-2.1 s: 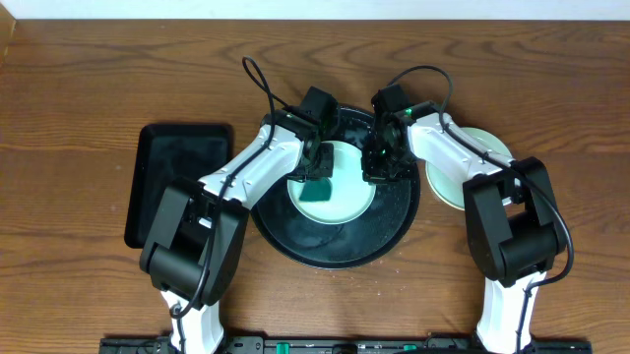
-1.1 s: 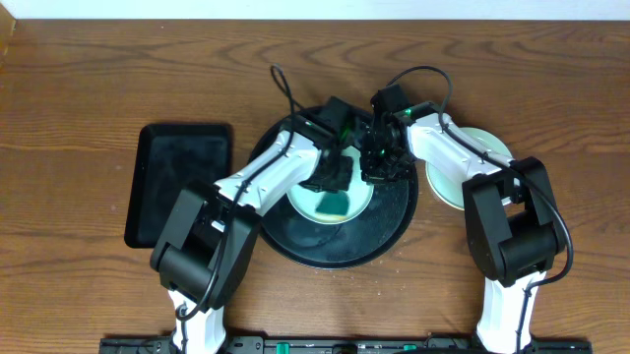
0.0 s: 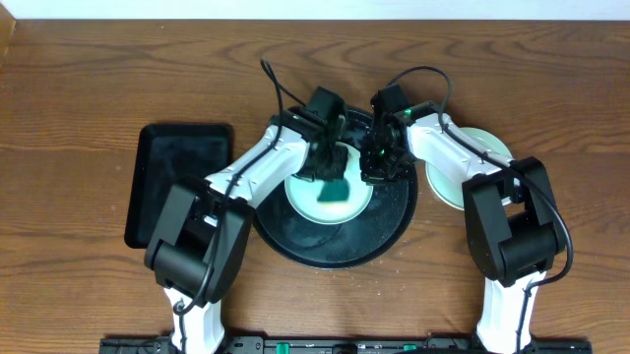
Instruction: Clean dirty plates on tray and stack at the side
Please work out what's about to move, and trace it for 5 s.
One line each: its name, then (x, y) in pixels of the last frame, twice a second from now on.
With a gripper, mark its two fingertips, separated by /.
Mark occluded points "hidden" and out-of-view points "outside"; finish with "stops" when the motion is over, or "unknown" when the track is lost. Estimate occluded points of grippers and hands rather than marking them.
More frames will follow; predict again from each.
green and yellow sponge: (334, 178) (286, 153) (222, 121) (184, 129) (184, 130) (184, 131) (185, 132) (185, 134) (185, 135) (185, 146) (186, 175)
pale green plate: (329, 183) (328, 182) (333, 178) (350, 160) (355, 143) (345, 153) (380, 155) (450, 151) (477, 165) (470, 168) (471, 168)
robot's left gripper: (345, 168)/(347, 168) (288, 147)/(290, 147) (218, 101)/(221, 101) (182, 109)/(184, 108) (183, 111)/(185, 110) (183, 111)/(185, 110) (184, 112)/(186, 111) (184, 114)/(187, 113) (184, 114)/(187, 113) (181, 125)/(183, 124) (187, 172)/(190, 170)
robot's right gripper: (369, 183)/(369, 183) (368, 184)/(368, 184) (371, 182)/(371, 182) (392, 143)/(392, 143) (396, 122)/(396, 122) (387, 133)/(387, 133) (404, 142)/(404, 142) (519, 157)/(519, 157) (522, 177)/(526, 179) (491, 152)/(513, 159) (456, 130)/(489, 135)

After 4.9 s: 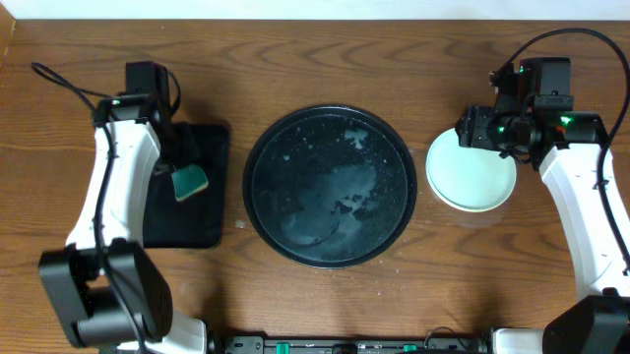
robot's left gripper: (185, 162)/(187, 161) (183, 178)/(203, 169) (166, 134)/(202, 117) (167, 134)/(203, 117) (167, 134)/(203, 117) (167, 134)/(203, 117) (166, 134)/(203, 117) (162, 135)/(199, 118) (159, 126)/(206, 124) (182, 190)/(227, 195) (188, 200)/(230, 205)
robot's right gripper: (457, 127)/(489, 131) (453, 139)/(491, 144) (478, 110)/(538, 112) (502, 151)/(572, 150) (486, 152)/(552, 146) (456, 202)/(510, 194) stops

